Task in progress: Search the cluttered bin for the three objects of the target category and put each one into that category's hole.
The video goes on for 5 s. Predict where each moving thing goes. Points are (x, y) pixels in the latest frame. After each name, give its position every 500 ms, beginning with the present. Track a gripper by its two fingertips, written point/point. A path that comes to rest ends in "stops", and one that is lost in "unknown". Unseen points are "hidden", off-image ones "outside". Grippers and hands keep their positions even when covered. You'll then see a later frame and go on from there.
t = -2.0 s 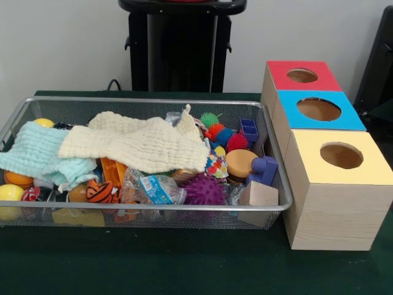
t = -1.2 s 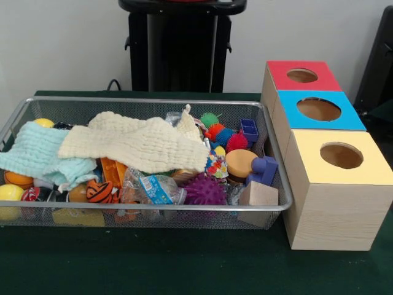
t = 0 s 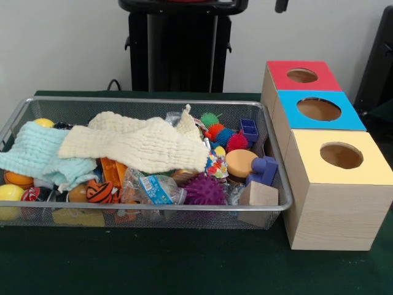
gripper: (270, 11)/(242, 8) (242, 21)/(211, 16) (246, 40)/(215, 36) (258, 55)/(227, 51) (255, 59)/(222, 56) (204, 62)/(165, 59) (186, 70)/(145, 66) (242, 101)/(205, 99) (257, 124)/(226, 125) (250, 117)/(222, 119) (234, 115)/(206, 116)

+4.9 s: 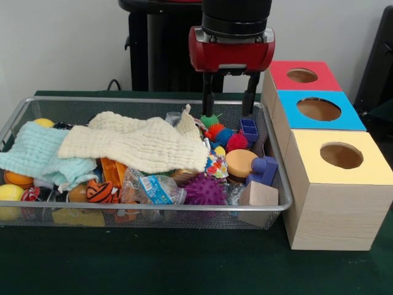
gripper: (240, 116)/(212, 117) (226, 112)/(197, 112) (219, 108)/(187, 107) (213, 112)/(177, 109) (180, 122)/(144, 118) (186, 138)/(155, 137) (216, 147)/(188, 146) (233, 133)/(206, 133) (225, 132)/(199, 131) (222, 140)/(197, 138) (234, 138)/(209, 132)

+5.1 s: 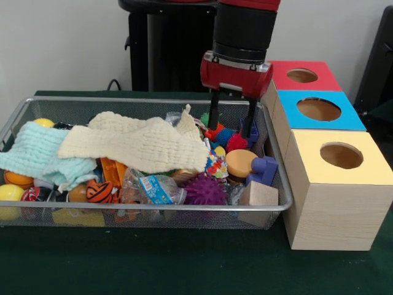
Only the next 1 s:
gripper: (236, 135)/(212, 129) (225, 128)/(203, 120) (206, 128)/(186, 119)

